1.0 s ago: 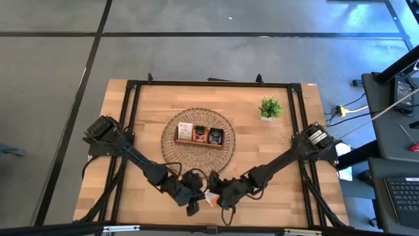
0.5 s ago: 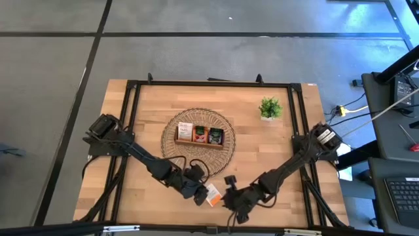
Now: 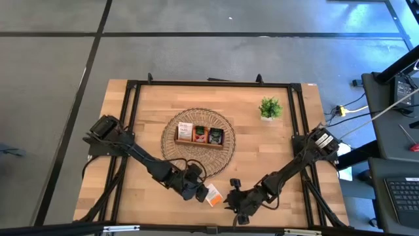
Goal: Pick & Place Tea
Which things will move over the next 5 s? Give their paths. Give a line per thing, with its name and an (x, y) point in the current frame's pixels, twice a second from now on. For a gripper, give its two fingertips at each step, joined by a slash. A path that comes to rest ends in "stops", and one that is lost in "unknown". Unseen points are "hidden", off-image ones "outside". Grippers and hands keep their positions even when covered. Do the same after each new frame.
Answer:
white and orange tea packet: (212, 195) (212, 195) (211, 196) (210, 196) (208, 195) (200, 175) (188, 140) (186, 132) stops
robot's left gripper: (204, 186)/(208, 190) (202, 189)/(207, 191) (204, 192)/(209, 194) (206, 193)/(207, 194) (205, 193)/(205, 193) (197, 177)/(197, 177) (183, 136)/(183, 136) (184, 128)/(184, 128) (186, 130)/(186, 131) (184, 130)/(184, 133) (185, 124)/(186, 128)
robot's right gripper: (225, 208)/(224, 203) (223, 206)/(223, 201) (220, 200)/(219, 195) (221, 201)/(220, 196) (221, 202)/(220, 197) (225, 197)/(224, 191) (225, 186)/(226, 181) (221, 178)/(222, 173) (220, 178)/(221, 173) (221, 178)/(222, 173) (225, 174)/(226, 169)

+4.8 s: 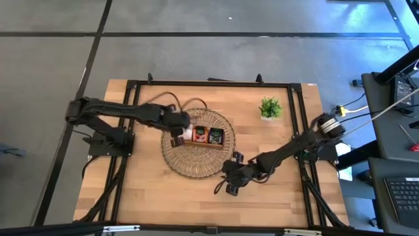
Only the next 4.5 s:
robot's left gripper: (181, 126)/(182, 130) (173, 118)/(173, 122) (169, 125)/(168, 128) (166, 127)/(165, 130) (167, 126)/(167, 129) stops
robot's right gripper: (221, 178)/(222, 173) (249, 168)/(249, 164) (264, 161)/(262, 157) (271, 156)/(267, 152) (277, 152)/(274, 147) (266, 150)/(265, 145) stops

